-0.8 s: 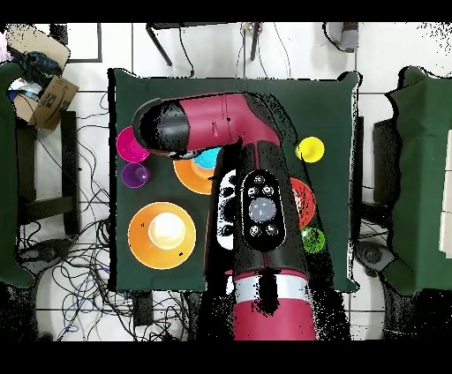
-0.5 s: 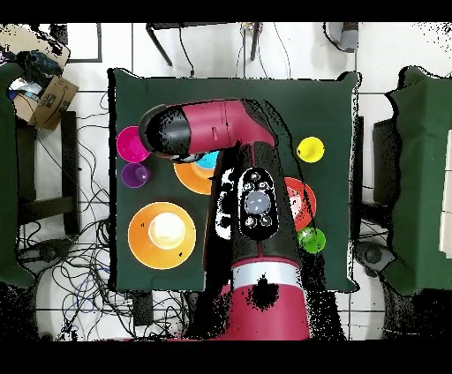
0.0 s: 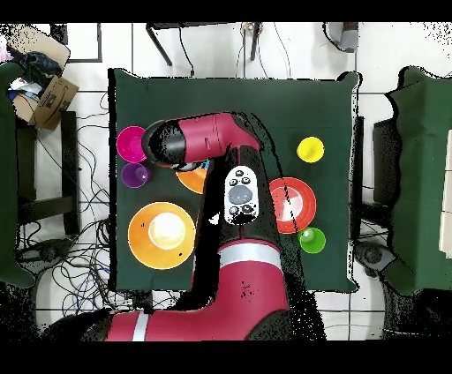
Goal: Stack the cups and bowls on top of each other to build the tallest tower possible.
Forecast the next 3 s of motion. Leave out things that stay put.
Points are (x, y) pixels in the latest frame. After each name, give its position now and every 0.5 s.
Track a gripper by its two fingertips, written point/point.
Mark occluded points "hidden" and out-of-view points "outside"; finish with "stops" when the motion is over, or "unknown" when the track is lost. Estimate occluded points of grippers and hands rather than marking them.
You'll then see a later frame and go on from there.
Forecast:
gripper: (204, 141)/(204, 141) (201, 147)/(201, 147) (198, 151)/(198, 151) (200, 156)/(200, 156) (200, 157)/(200, 157) (191, 155)/(199, 157) (188, 154)/(201, 157)

